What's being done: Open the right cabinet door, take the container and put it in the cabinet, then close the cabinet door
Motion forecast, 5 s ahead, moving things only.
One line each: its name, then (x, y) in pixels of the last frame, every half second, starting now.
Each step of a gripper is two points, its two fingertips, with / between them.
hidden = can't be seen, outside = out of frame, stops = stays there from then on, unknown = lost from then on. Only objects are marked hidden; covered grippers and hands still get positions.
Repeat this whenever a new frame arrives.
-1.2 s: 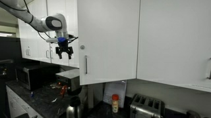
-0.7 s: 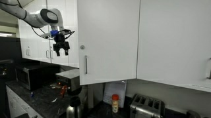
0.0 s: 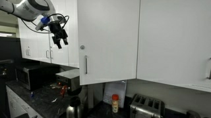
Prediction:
white cabinet door: (108, 40) (108, 40) (108, 40) (108, 40) (108, 40) (108, 40) (108, 40) (108, 40) (109, 39) (111, 39) (113, 38)
gripper: (67, 45)/(61, 48) (68, 37)/(64, 42) (66, 38)/(63, 44) (67, 38)/(65, 45) (69, 34)/(69, 42) (71, 31)/(71, 39) (77, 33)/(77, 40) (82, 35)/(79, 41) (86, 39)/(80, 44) (92, 43)/(85, 48) (96, 44)/(88, 47)

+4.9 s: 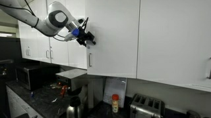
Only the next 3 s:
gripper: (95, 44)/(88, 47) (98, 44)/(90, 47) (100, 43)/(92, 47) (100, 43)/(92, 47) (91, 49)/(83, 50) (80, 49)/(72, 50) (74, 49)/(67, 50)

